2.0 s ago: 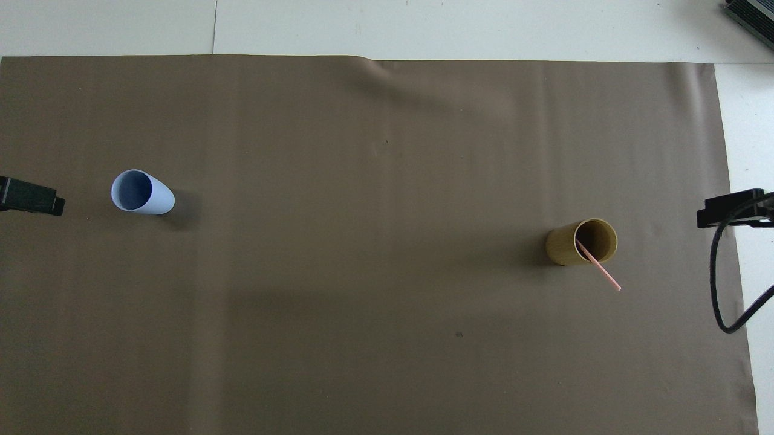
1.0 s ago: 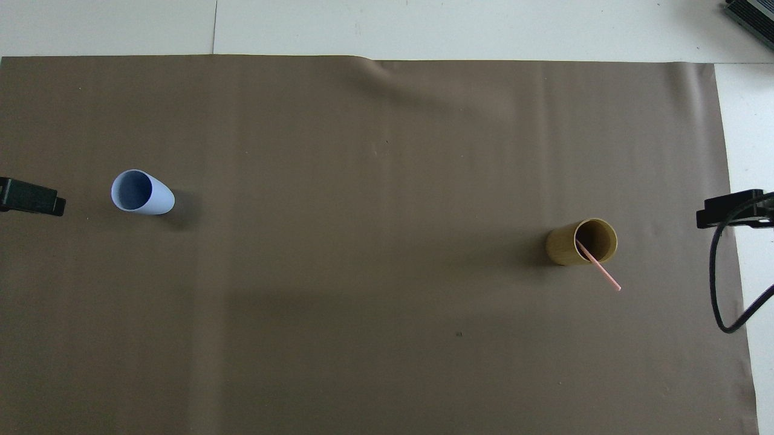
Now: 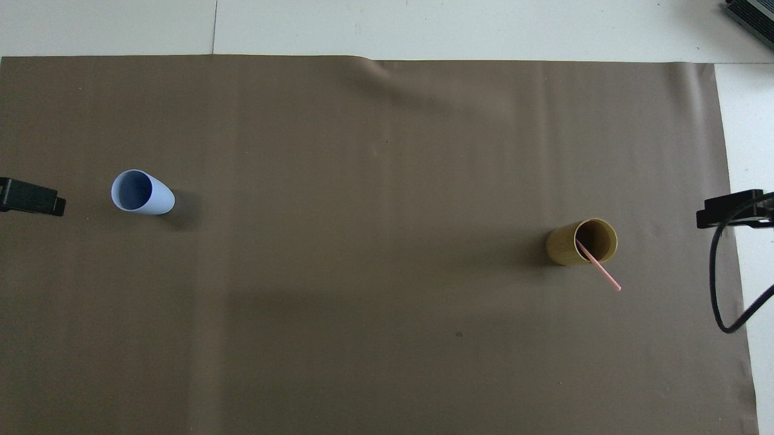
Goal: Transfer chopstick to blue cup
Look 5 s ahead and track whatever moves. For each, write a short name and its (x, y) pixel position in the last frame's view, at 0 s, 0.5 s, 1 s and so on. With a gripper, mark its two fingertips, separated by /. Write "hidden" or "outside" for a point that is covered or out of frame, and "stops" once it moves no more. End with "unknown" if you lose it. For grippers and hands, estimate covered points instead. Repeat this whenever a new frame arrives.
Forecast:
blue cup: (143, 192) (143, 192) (143, 192) (143, 192) (143, 192) (143, 192) (143, 192) (143, 192) (143, 192) (141, 195) (211, 202)
robot's left gripper: (52, 203)/outside (52, 203)/outside (52, 203)/outside (52, 195)/outside (61, 188)/outside (71, 167)/(8, 162) (110, 167)/(62, 165) (135, 183)/(98, 181) (134, 192)/(119, 192) (124, 196)/(122, 196) (190, 200)/(188, 200)
robot's right gripper: outside/(703, 219) outside/(703, 219) outside/(703, 220) outside/(703, 220) outside/(703, 220) outside/(703, 220) outside/(703, 220) (771, 226)/(699, 222) (734, 230)/(665, 230) (718, 234)/(650, 235) (754, 228)/(684, 226)

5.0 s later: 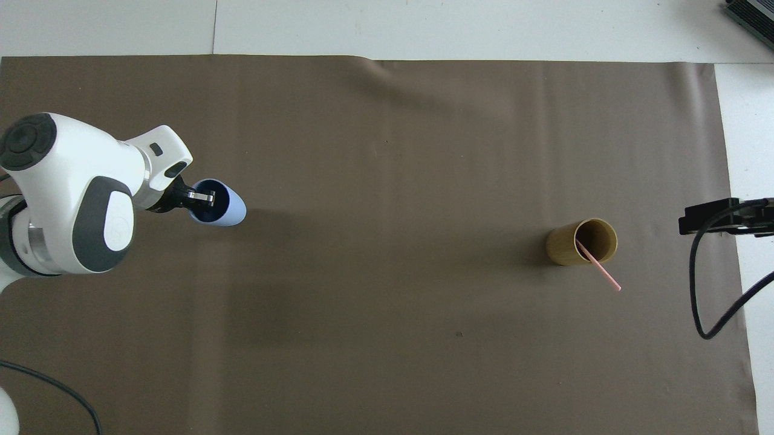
blue cup: (218, 203) (323, 237) (357, 262) stops
pink chopstick: (594, 260) (594, 260) (594, 260) (594, 260) (594, 260) (594, 260) (594, 260) (594, 260) (593, 259) (600, 258) (617, 257)
robot's left gripper: (199, 201)/(197, 201) (309, 236)/(308, 236) (343, 262)/(341, 262) (349, 261)/(332, 261) (344, 248)/(296, 248) (207, 226)/(155, 221) (62, 185)/outside (55, 191)/outside (59, 198)/outside stops
robot's right gripper: (755, 228)/(685, 226) (753, 228)/(683, 226) (753, 228)/(682, 226) (750, 229)/(680, 227) (746, 230)/(676, 229) (691, 240)/(631, 240) (645, 263)/(591, 266) (634, 283)/(584, 286) (615, 286)/(595, 287) (608, 285)/(603, 285) (628, 285)/(623, 285)

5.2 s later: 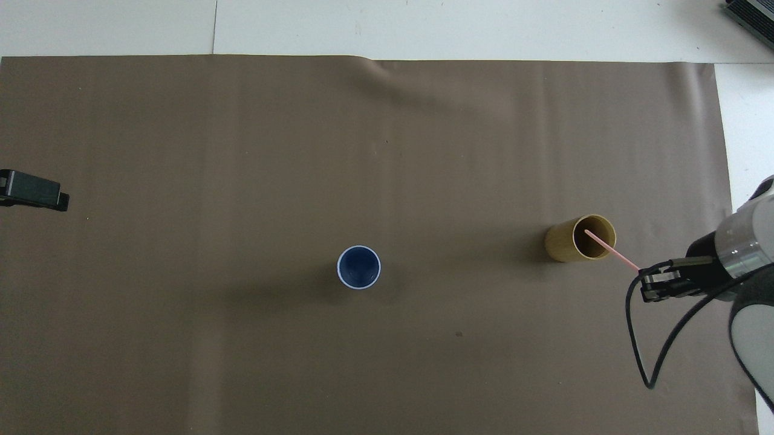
pink chopstick: (623, 256) (640, 282) (545, 318) (448, 338) (375, 335) (346, 325) (350, 314) (353, 305) (358, 297) stops
robot's right gripper: (650, 294)/(644, 294) (680, 326)/(674, 326) (567, 375)/(560, 374) (451, 404)/(444, 404) (358, 377)/(352, 375) (343, 358)/(337, 356) (347, 349)/(341, 348) (358, 340)/(353, 338) (357, 327)/(352, 325) (359, 323)/(343, 318) (385, 319)/(331, 305)

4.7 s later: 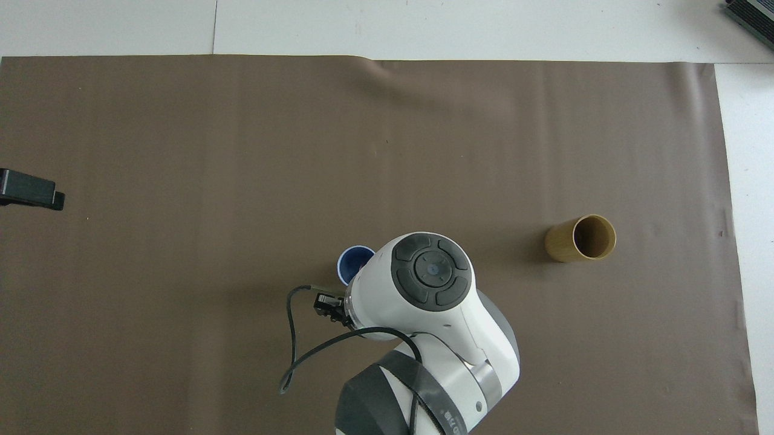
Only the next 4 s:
robot's right gripper: (365, 324)/(336, 316) (401, 307)/(343, 294) (514, 257)/(450, 244) (564, 244)/(493, 229) (685, 214)/(611, 182) outside/(732, 188) outside/(704, 227) (744, 243)/(672, 232) (746, 243)/(675, 231)

